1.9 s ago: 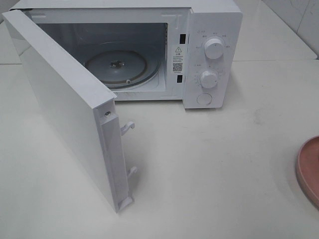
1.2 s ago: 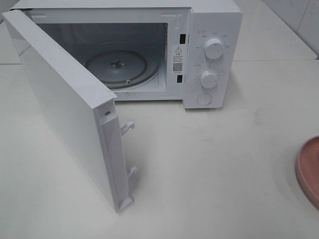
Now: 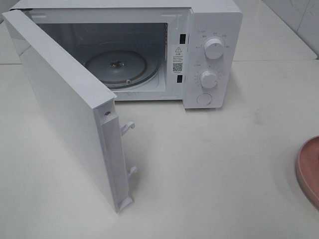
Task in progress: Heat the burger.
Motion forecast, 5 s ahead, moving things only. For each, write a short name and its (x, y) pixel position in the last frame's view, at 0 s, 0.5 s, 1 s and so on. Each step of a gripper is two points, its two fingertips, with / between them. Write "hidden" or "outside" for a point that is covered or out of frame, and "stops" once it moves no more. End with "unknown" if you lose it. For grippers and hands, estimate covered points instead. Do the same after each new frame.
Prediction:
white microwave door: (70, 104) (70, 104) (70, 104) (70, 104) (70, 104) (70, 104) (70, 104) (80, 97) (96, 81) (101, 67) (102, 62)
black robot gripper: outside outside outside outside outside outside outside (65, 85)/(76, 113) (103, 69)/(119, 92) (138, 57)/(160, 75) (156, 57)/(180, 73)

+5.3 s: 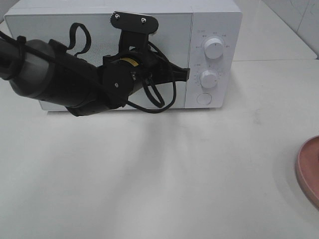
black robot gripper: (164, 59)/(188, 75) (162, 76)/(186, 94) (160, 94)/(179, 115) (159, 105)/(169, 129) outside outside outside outside outside outside outside

